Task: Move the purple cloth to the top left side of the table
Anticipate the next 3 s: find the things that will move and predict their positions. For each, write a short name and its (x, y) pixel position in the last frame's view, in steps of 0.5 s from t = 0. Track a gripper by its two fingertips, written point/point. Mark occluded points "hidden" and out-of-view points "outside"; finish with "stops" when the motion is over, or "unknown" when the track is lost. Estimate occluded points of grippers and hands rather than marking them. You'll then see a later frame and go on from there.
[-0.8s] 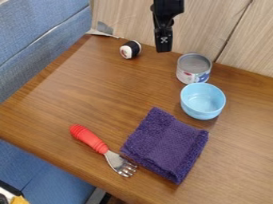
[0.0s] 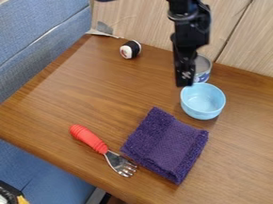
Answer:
purple cloth: (165, 145) (165, 145) (165, 145) (158, 133) (140, 111) (114, 89) (98, 79)
light blue bowl: (203, 101) (203, 101) (203, 101) (203, 98) (203, 95) stops
black robot gripper: (185, 86)/(183, 80) (179, 125)/(179, 116) (168, 155)/(168, 146) (161, 145)/(160, 138) (143, 121)/(142, 115) (118, 96)/(116, 91) (102, 85)/(101, 81)

